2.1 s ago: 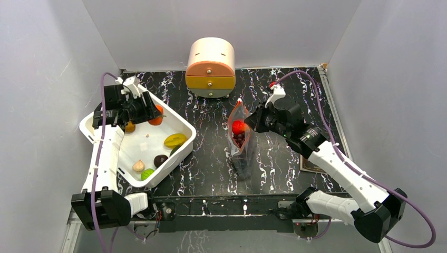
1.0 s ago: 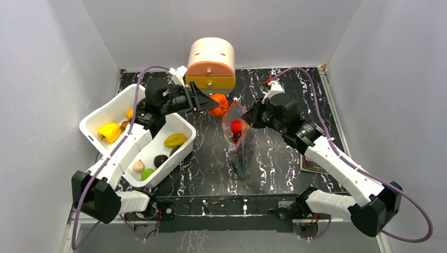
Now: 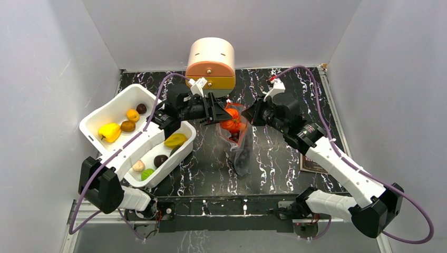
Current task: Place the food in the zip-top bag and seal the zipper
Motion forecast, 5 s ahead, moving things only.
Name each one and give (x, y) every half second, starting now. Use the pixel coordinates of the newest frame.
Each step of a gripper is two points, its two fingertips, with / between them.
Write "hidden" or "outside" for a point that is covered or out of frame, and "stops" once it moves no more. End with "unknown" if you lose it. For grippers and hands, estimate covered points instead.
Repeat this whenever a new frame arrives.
orange toy pumpkin: (230, 120) (228, 131) (228, 132) (229, 130) (229, 131) (229, 131) (229, 131) (228, 131) (227, 133) stops
brown kiwi: (128, 126) (128, 126) (128, 126) (128, 126) hidden hidden (128, 126) (128, 126) (130, 126) (135, 123) (144, 118)
robot's left gripper: (226, 120)/(232, 118) (223, 120)/(231, 118) (216, 116)/(226, 117) (187, 110)/(205, 112) (146, 110)/(163, 104) (128, 118)/(143, 110) (122, 127)/(136, 118) (125, 133)/(138, 124) (130, 130)/(138, 124) (135, 126)/(143, 120) (141, 121)/(149, 116)

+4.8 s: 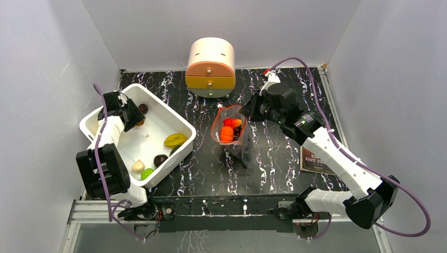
brown kiwi: (139, 120) (150, 116) (165, 108) (190, 100) (214, 111) (231, 124) (234, 127) (242, 137) (244, 140) stops
robot's left gripper: (136, 124)/(144, 118) (147, 121)/(155, 116) (158, 112)/(166, 110) (174, 105)/(180, 104) (198, 109)/(203, 109) (223, 122)/(228, 123) (232, 132)/(238, 133) (230, 130)/(239, 133) (228, 125)/(236, 128) (197, 110)/(213, 112) (150, 106)/(166, 103)

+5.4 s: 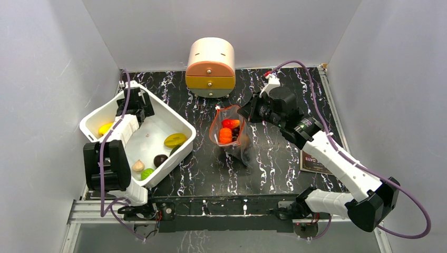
small yellow-orange fruit: hidden hidden (140, 115) (141, 117) (143, 117) (153, 115) (170, 112) (194, 111) (217, 118) (228, 129) (233, 127)
robot's left gripper: (132, 114)/(148, 110) (132, 119)/(147, 116) (134, 115)/(144, 112) (136, 119)/(147, 116) (138, 117)/(149, 113) (151, 115)/(161, 112) (171, 112)/(179, 110) (198, 111)/(203, 111) (221, 121)/(226, 121) (222, 122)/(231, 123) (218, 119)/(228, 119)

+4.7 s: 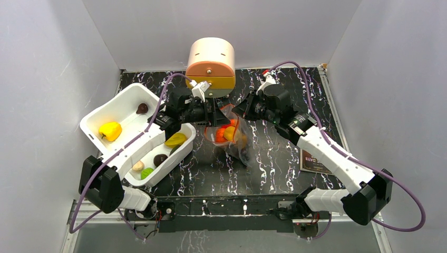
small yellow-orange fruit: (230, 133) (234, 127) (237, 125) stops
yellow bell pepper: (110, 131) (110, 131) (110, 131) (110, 131) (110, 131) (110, 131) (110, 131) hidden hidden (118, 128) (120, 127)
robot's left gripper: (222, 122)/(231, 123) (217, 118)/(228, 119) (192, 106)/(210, 107) (161, 107)/(180, 102) (138, 112)/(155, 105) (125, 121)/(139, 112) (112, 128)/(125, 118) (105, 132)/(118, 121) (115, 128)/(127, 119) (125, 124)/(137, 114) (115, 126)/(131, 115)

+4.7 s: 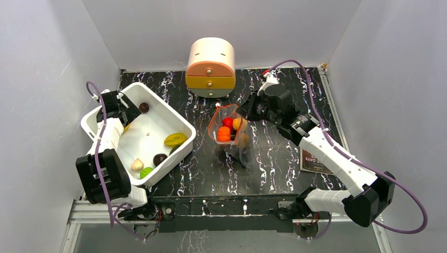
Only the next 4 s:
yellow bell pepper: (119, 127) (120, 126) (121, 125) (123, 123) (124, 121) (126, 121) (127, 121) (129, 120) (131, 119)
robot's left gripper: (124, 124)/(137, 114) (115, 125)/(131, 115) (113, 127)/(129, 117) (116, 127)/(129, 121) (123, 120)/(130, 117) (123, 121)/(139, 114) (116, 120)/(134, 112) (120, 121)/(136, 116) (125, 120)/(134, 116)

